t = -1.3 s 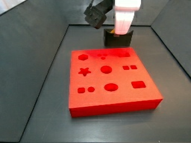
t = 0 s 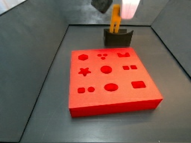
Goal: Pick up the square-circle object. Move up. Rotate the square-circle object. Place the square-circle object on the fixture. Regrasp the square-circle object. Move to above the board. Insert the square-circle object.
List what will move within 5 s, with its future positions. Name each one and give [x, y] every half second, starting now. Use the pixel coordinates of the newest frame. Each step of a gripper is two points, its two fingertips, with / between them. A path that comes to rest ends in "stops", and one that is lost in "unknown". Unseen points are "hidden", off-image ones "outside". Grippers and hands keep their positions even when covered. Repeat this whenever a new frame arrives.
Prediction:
orange two-pronged square-circle peg: [115, 19] [114, 11] [112, 4] [104, 2] [93, 3] [83, 4] [87, 5] [90, 6] [88, 10] [88, 17] [84, 26]
gripper: [121, 17]/[121, 10] [121, 0]/outside outside outside outside outside outside outside outside outside [99, 12]/[89, 6]

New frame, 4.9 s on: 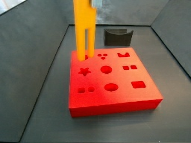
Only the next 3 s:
orange two-pronged square-circle peg: [85, 24] [81, 35] [92, 48] [91, 56] [83, 62] [83, 61] [83, 76]
gripper: [100, 7]/[89, 2] [94, 29]/[89, 21] [103, 43]/[100, 34] [105, 53]/[101, 43] [93, 60]/[90, 49] [92, 58]/[91, 48] [91, 71]/[90, 61]

